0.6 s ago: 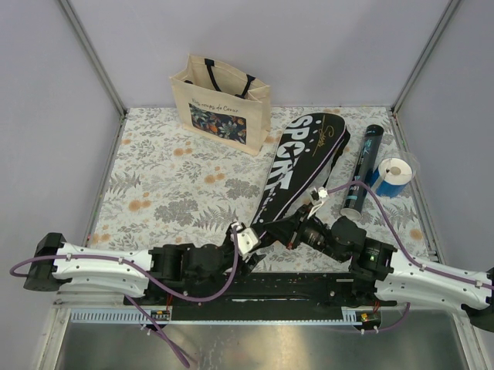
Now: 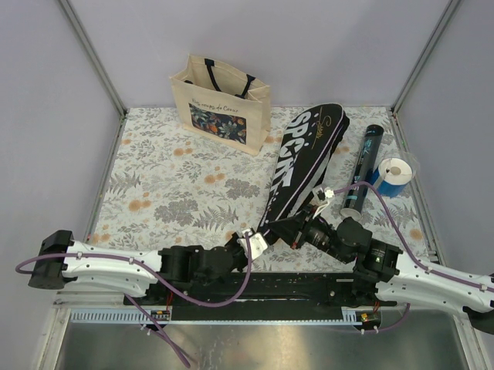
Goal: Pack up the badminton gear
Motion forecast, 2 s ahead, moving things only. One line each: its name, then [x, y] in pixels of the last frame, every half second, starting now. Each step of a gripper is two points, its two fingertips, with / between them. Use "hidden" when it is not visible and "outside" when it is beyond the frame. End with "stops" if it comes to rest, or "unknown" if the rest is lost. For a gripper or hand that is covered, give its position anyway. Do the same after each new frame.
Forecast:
black racket bag: [303, 163] [303, 164] [303, 167] [300, 171] [297, 174]
robot's left gripper: [259, 241]/[260, 241] [258, 239]/[258, 239] [256, 240]/[257, 240] [237, 232]/[256, 254] [221, 198]/[249, 213]
robot's right gripper: [268, 224]/[268, 224] [253, 230]/[253, 230] [276, 215]/[286, 209] [299, 204]/[323, 201] [308, 207]/[334, 202]

